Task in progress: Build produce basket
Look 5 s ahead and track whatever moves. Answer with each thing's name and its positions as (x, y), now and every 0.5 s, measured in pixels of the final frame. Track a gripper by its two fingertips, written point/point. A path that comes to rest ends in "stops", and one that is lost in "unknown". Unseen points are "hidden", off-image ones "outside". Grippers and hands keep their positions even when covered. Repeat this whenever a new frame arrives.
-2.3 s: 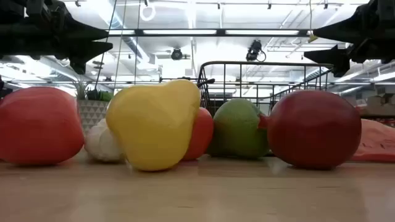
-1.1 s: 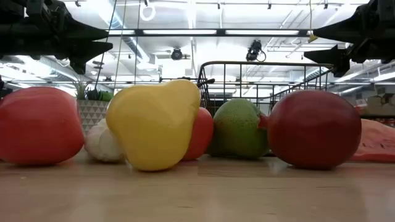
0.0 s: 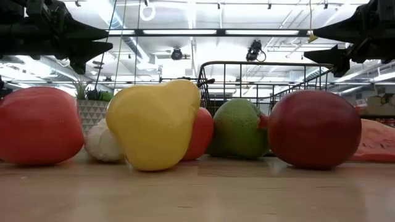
robot's left gripper: (113, 47)/(109, 36) (113, 47)/(109, 36) (113, 47)/(109, 35) (114, 46)/(110, 32) (134, 47)/(131, 39) (146, 77)/(144, 70) (155, 84)/(151, 80) (163, 90)/(154, 89) (165, 111)/(146, 117) (168, 125)/(147, 133) (168, 123)/(146, 131)

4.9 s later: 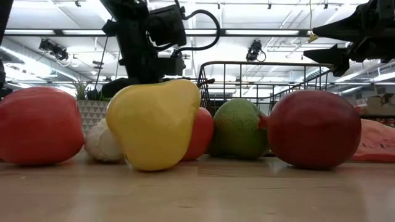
dark red apple: hidden hidden hidden (213, 33) (226, 38) (229, 43) (234, 35) (234, 30) (232, 29) (230, 29) (228, 28)
robot's left gripper: (167, 125)/(146, 133) (169, 108)/(150, 113) (176, 63)/(165, 71) (214, 27)/(218, 32) (228, 36)/(234, 20) (227, 50)/(227, 33) (232, 43)/(230, 25) (244, 25)/(243, 16) (234, 28)/(237, 35) (230, 18)/(230, 35) (229, 15)/(229, 33)
robot's right gripper: (312, 34)/(303, 54) (312, 34)/(303, 54) (312, 34)/(303, 54) (312, 34)/(303, 54) (312, 34)/(303, 54) (312, 34)/(303, 54) (315, 18)/(304, 44) (312, 12)/(302, 37) (275, 20)/(277, 38) (240, 7)/(248, 24) (227, 15)/(238, 29)

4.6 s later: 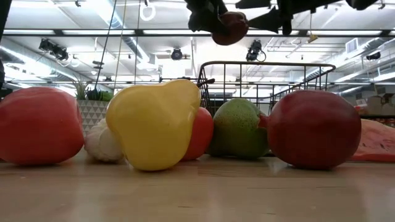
dark red apple: (230, 28) (228, 28) (227, 28) (226, 28) (225, 28) (225, 28) (227, 30) (242, 37) (256, 27) (255, 15) (250, 3)
robot's left gripper: (229, 16)/(229, 34) (229, 15)/(229, 34) (229, 14)/(229, 33) (229, 15)/(230, 33) (229, 15)/(230, 33) (229, 18)/(232, 33) (227, 11)/(230, 29) (215, 16)/(216, 34) (194, 25)/(197, 27) (200, 45)/(203, 50) (203, 41)/(204, 49)
robot's right gripper: (236, 7)/(245, 24) (226, 14)/(237, 29) (225, 12)/(234, 28) (224, 11)/(233, 27) (224, 12)/(233, 27) (224, 10)/(231, 26) (224, 12)/(232, 28) (244, 28)/(250, 39) (268, 8)/(255, 23) outside/(255, 12) outside/(249, 22)

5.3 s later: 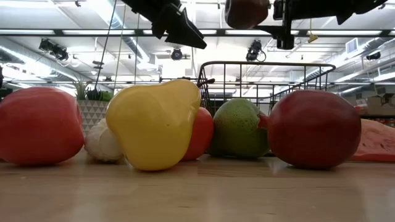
dark red apple: (247, 9) (245, 5) (244, 2) (243, 0) (243, 1) (243, 2) (244, 7) (243, 17) (243, 24) (241, 33) (238, 52)
robot's right gripper: outside/(249, 25) outside/(250, 9) (245, 2)/outside (245, 4)/outside outside/(250, 8) outside/(247, 17) outside/(245, 14) (246, 11)/(246, 17) (245, 17)/(247, 13) (245, 27)/(245, 41) (240, 31)/(236, 55)

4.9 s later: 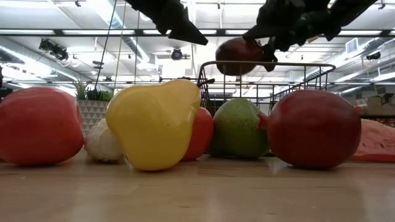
dark red apple: (239, 56) (234, 35) (229, 14) (225, 4) (222, 8) (223, 8) (223, 7) (223, 5) (223, 5) (214, 2) (198, 0)
robot's left gripper: (202, 35)/(207, 42) (207, 26)/(213, 34) (212, 17)/(216, 31) (221, 6)/(227, 24) (222, 5)/(228, 22) (224, 4)/(229, 19) (223, 3)/(230, 18) (223, 4)/(229, 18) (223, 5)/(229, 19) (218, 12)/(228, 17) (204, 0)/outside
robot's right gripper: (242, 37)/(238, 59) (246, 6)/(236, 35) outside/(230, 7) outside/(220, 15) outside/(220, 20) outside/(220, 21) outside/(225, 13) outside/(240, 19) outside/(257, 26) (263, 5)/(260, 34) outside/(269, 28)

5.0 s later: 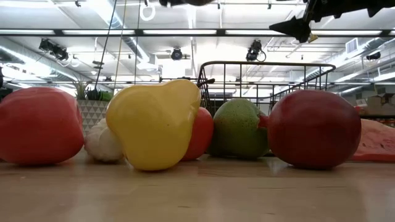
dark red apple: (198, 0) (203, 0) hidden hidden (197, 7) (206, 23) (223, 44) (240, 62) (242, 84) (238, 99) (238, 107)
robot's left gripper: (204, 0)/outside (214, 5)/outside outside outside (203, 17)/outside (205, 39)/(216, 26) (223, 60)/(231, 59) (239, 71)/(247, 76) (245, 97)/(250, 101) (238, 110)/(241, 114) (239, 120)/(250, 123)
robot's right gripper: outside/(269, 28) outside/(269, 27) outside/(269, 27) outside/(268, 26) (271, 1)/(268, 27) (262, 4)/(260, 30) (258, 7)/(258, 31) (258, 9)/(258, 33) (262, 4)/(261, 28) outside/(266, 21) outside/(265, 22)

